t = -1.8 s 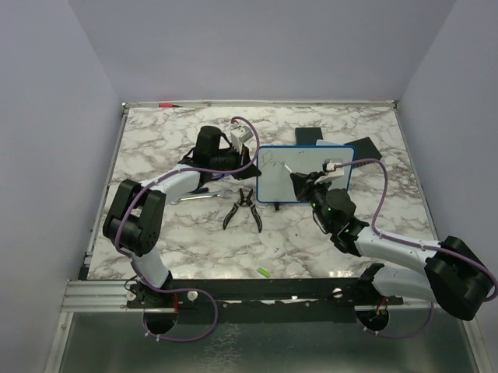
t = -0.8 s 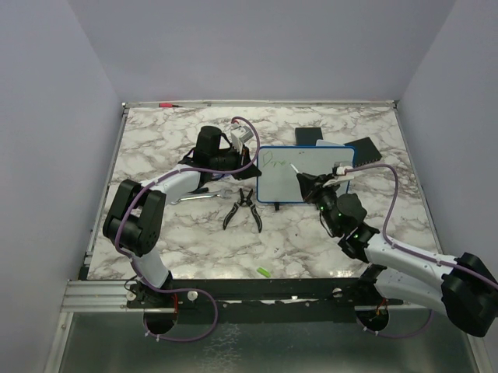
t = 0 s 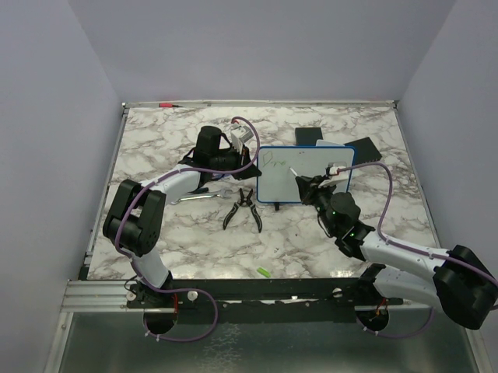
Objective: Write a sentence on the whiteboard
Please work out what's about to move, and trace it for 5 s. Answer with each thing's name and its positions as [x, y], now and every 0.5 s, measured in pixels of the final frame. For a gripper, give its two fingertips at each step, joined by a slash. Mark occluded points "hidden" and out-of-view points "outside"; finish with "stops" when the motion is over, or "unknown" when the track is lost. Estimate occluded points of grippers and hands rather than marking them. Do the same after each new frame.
robot's right gripper: [299, 176]/[300, 176] [299, 175]/[300, 175] [296, 173]/[298, 173] [299, 169]/[301, 169] [300, 169]/[301, 169] [300, 174]/[301, 173] [300, 174]/[301, 174] [301, 176]/[302, 176] [303, 176]/[304, 176] [304, 176]/[306, 176] [311, 174]/[312, 174]

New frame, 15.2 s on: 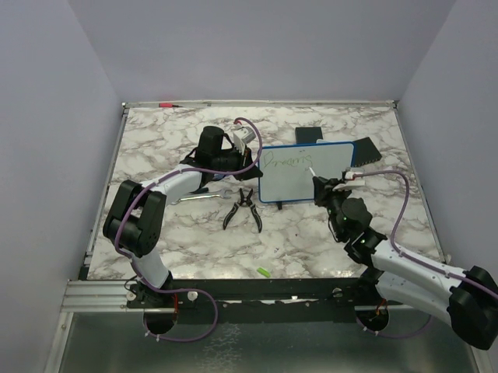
white marker: [314, 174] [330, 169] [325, 169] [323, 167] [323, 167] [323, 171] stops
robot's right gripper: [317, 176]/[318, 176] [332, 171]/[334, 171] [328, 171]/[329, 171] [327, 169]/[328, 169] [326, 169]/[328, 169] [327, 175]/[328, 175] stops

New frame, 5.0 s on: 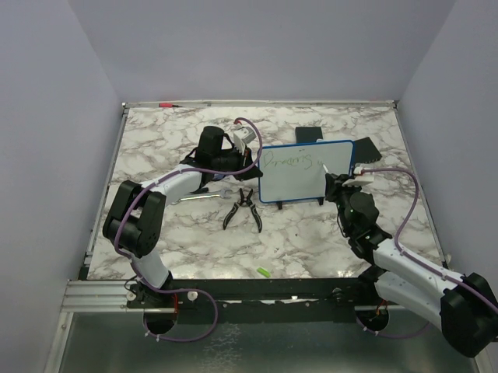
white marker: [327, 171] [329, 166] [331, 167] [329, 168] [329, 169] [329, 172] [330, 171] [330, 170] [329, 169] [338, 166] [337, 165]
robot's right gripper: [330, 173]/[331, 173] [331, 168]/[333, 168] [334, 169]/[336, 169] [333, 170]/[334, 171] [331, 170]/[333, 170] [331, 174]/[332, 174] [334, 174]/[335, 174] [333, 172]/[334, 172] [331, 172]/[333, 172] [341, 169]/[342, 169] [340, 167]/[341, 167]

